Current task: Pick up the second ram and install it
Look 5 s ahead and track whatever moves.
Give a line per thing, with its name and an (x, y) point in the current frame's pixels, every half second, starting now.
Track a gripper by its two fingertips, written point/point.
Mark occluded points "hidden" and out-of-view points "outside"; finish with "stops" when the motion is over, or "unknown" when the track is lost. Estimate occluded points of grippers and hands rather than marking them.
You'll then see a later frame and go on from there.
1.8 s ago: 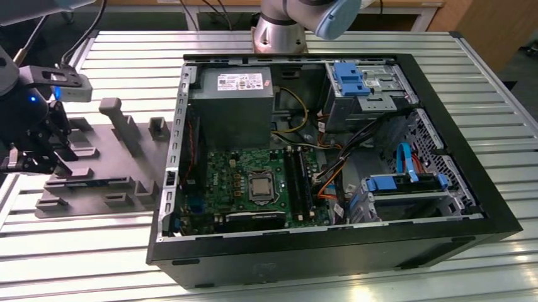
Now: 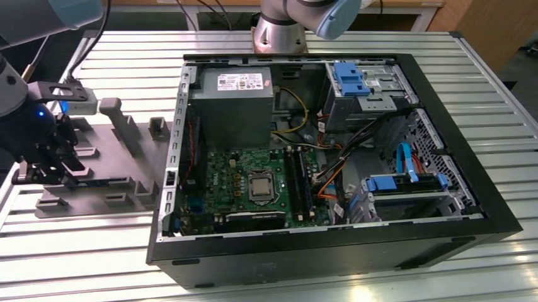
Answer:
gripper: (80, 174)/(75, 187) (82, 176)/(77, 189) (83, 177)/(78, 190) (84, 178)/(79, 191) (85, 179)/(81, 193) (85, 181)/(82, 191) (86, 182)/(83, 191) stops

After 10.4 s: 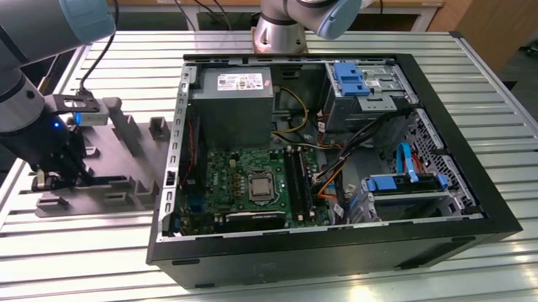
RAM stick: (87, 181) (85, 179) (83, 178) (82, 177) (82, 177) (82, 177) (82, 176) (81, 175) stops
gripper: (88, 186)/(87, 187) (86, 184)/(85, 185) (84, 182)/(84, 184) (83, 181)/(82, 183) (83, 181)/(82, 183) (83, 181)/(82, 183) (82, 180)/(82, 182) (81, 179)/(81, 181) stops

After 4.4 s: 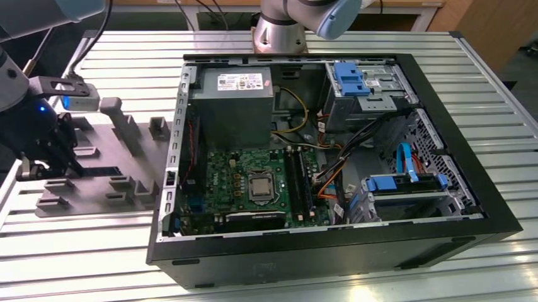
RAM stick: (79, 173) (78, 172) (77, 171) (77, 170) (76, 169) (75, 168) (74, 167) (73, 166) stops
gripper: (80, 177)/(79, 179) (79, 177)/(78, 179) (78, 176)/(77, 178) (77, 175)/(76, 177) (76, 174)/(76, 176) (75, 173)/(74, 175) (74, 172)/(73, 174) (73, 171)/(73, 173) (72, 170)/(71, 172) stops

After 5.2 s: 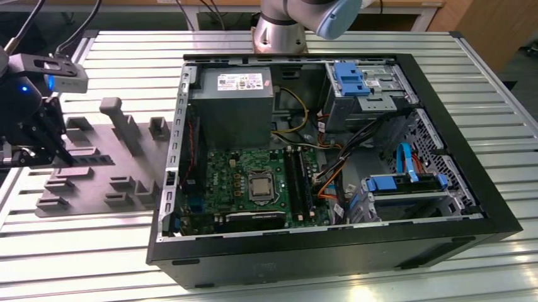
RAM stick: (70, 162) (69, 160) (68, 159) (66, 158) (66, 157) (65, 155) (64, 154) stops
gripper: (69, 167)/(69, 169) (68, 166)/(68, 168) (67, 165)/(66, 167) (66, 164)/(65, 166) (65, 163)/(64, 165) (64, 162)/(63, 164) (63, 161)/(62, 163) (62, 160)/(61, 162) stops

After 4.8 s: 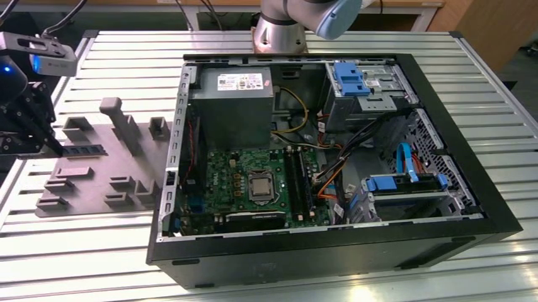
RAM stick: (61, 152) (60, 151) (59, 150) (58, 149) (58, 148) (57, 147) (56, 146) (55, 145) (54, 144) (52, 142) (50, 140)
gripper: (60, 158)/(59, 160) (59, 156)/(58, 158) (58, 155)/(57, 157) (57, 155)/(56, 157) (56, 154)/(55, 156) (55, 153)/(54, 155) (54, 152)/(54, 154) (54, 151)/(53, 153) (52, 150)/(51, 152) stops

